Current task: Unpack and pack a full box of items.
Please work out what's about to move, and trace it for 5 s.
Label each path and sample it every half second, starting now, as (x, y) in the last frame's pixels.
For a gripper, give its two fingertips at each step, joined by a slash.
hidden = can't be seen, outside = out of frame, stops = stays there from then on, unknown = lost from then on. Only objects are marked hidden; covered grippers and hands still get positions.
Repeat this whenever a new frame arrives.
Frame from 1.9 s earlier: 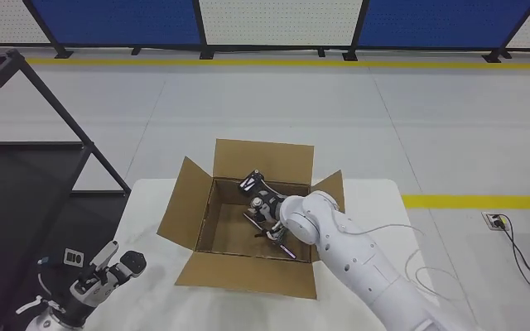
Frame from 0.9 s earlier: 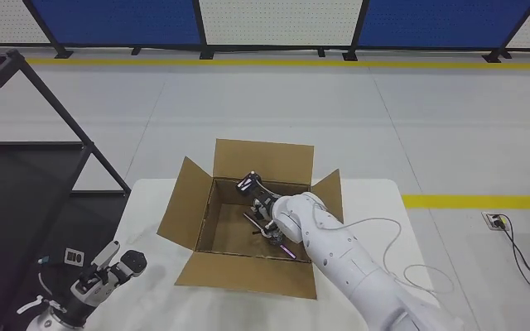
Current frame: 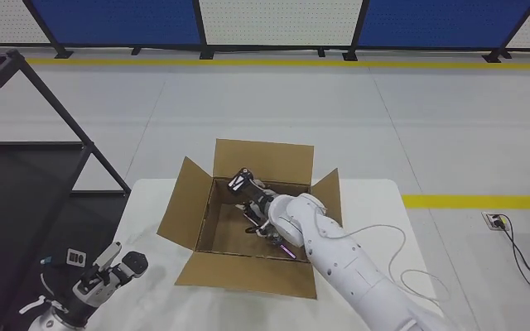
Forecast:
robot's left gripper: (143, 257)/(115, 244) (142, 255)/(114, 242) (142, 255)/(114, 242) (154, 249)/(125, 244) (154, 247)/(123, 243) (142, 233)/(102, 220) (148, 227)/(116, 212) (168, 221)/(145, 202) (202, 226)/(198, 204) (212, 237)/(222, 214) (216, 240)/(228, 217)
robot's right gripper: (234, 209)/(258, 184) (238, 232)/(273, 186) (236, 233)/(272, 185) (308, 217)/(357, 178) (304, 218)/(350, 184) (324, 184)/(356, 193) (302, 196)/(330, 206) (275, 200)/(303, 209) (261, 203)/(293, 213) (257, 212)/(291, 219) (253, 221)/(290, 224)

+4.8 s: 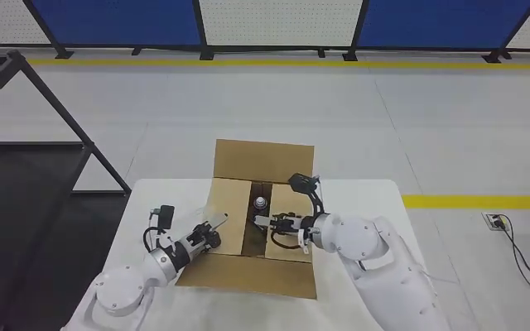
robot's left gripper: (214, 238)/(226, 215) (219, 243)/(232, 220) (220, 246)/(233, 224) (214, 239)/(217, 217) (195, 232)/(182, 213) (160, 232)/(126, 220) (154, 230)/(118, 218) (149, 222)/(111, 208) (143, 223)/(103, 210) (132, 227)/(88, 215) (130, 229)/(85, 217)
robot's right gripper: (253, 218)/(289, 222) (252, 222)/(289, 224) (253, 225)/(288, 226) (252, 229)/(288, 230) (256, 230)/(287, 221) (284, 263)/(306, 235) (305, 271)/(321, 245) (330, 328)/(345, 307) (313, 329)/(319, 295) (294, 290)/(299, 264) (272, 236)/(283, 231)

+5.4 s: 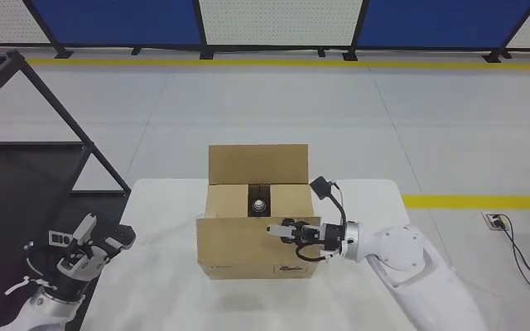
cardboard box: (258, 216) (258, 216) (258, 216) (258, 216) (258, 216) (258, 216) (258, 216) (259, 218) (262, 223) (267, 229) (272, 235)
small spray can: (259, 211) (259, 211) (259, 211) (259, 211) (259, 211) (259, 211) (259, 211) (260, 211) (263, 213) (265, 216) (267, 219)
robot's left gripper: (130, 229)/(89, 216) (146, 198)/(120, 174) (149, 197)/(124, 171) (167, 165)/(153, 128) (184, 167)/(187, 133) (183, 164)/(191, 133) (199, 163)/(216, 140) (210, 162)/(226, 142) (212, 172)/(225, 159) (219, 182)/(230, 172) (216, 182)/(222, 175)
robot's right gripper: (269, 228)/(282, 229) (273, 221)/(286, 225) (274, 220)/(286, 225) (279, 223)/(290, 230) (281, 230)/(292, 237) (281, 230)/(292, 237) (281, 230)/(292, 237) (281, 230)/(292, 237) (282, 226)/(293, 235) (281, 207)/(292, 221) (280, 204)/(292, 220)

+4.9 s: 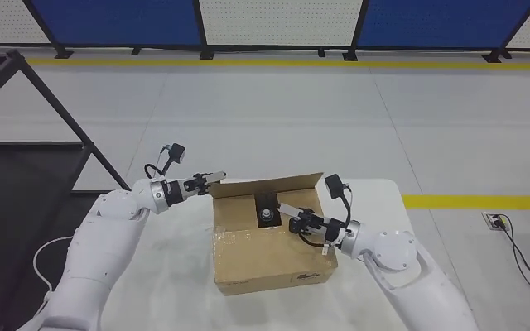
robot's left gripper: (218, 182)/(224, 174) (221, 191)/(224, 188) (228, 204)/(235, 201) (221, 192)/(222, 187) (187, 177)/(162, 161) (184, 176)/(157, 160) (175, 183)/(135, 175) (171, 226)/(123, 228) (176, 233)/(130, 233) (176, 262)/(156, 246) (193, 261)/(174, 233)
robot's right gripper: (279, 204)/(292, 220) (286, 204)/(296, 221) (303, 193)/(306, 213) stops

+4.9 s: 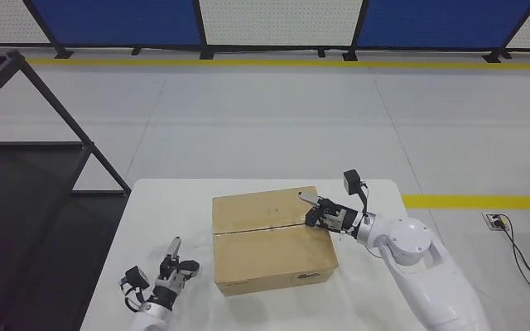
robot's left gripper: (192, 264)/(176, 237) (200, 251)/(178, 222) (180, 231)/(144, 213) (160, 218)/(114, 210) (158, 216)/(105, 216) (180, 210)/(131, 207) (216, 208)/(179, 201) (243, 213)/(219, 201) (258, 216)/(242, 203) (273, 217)/(268, 204) (277, 216)/(273, 203)

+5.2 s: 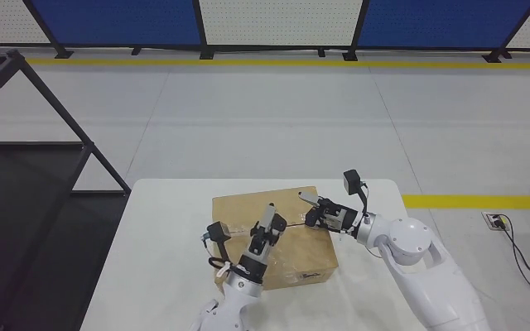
robot's left gripper: (276, 217)/(270, 205) (220, 217)/(190, 216) (193, 225)/(166, 209) (215, 227)/(196, 199) (222, 230)/(209, 201) (223, 230)/(209, 202) (223, 231)/(210, 202) (224, 230)/(211, 202) (223, 231)/(209, 203) (221, 232)/(207, 205) (221, 233)/(206, 206)
robot's right gripper: (300, 191)/(308, 216) (300, 191)/(308, 216) (300, 191)/(308, 216) (300, 191)/(308, 216) (300, 191)/(308, 216) (297, 226)/(302, 239) (299, 288)/(306, 279) (289, 303)/(305, 295) (278, 300)/(292, 286) (277, 293)/(283, 281) (288, 274)/(278, 274)

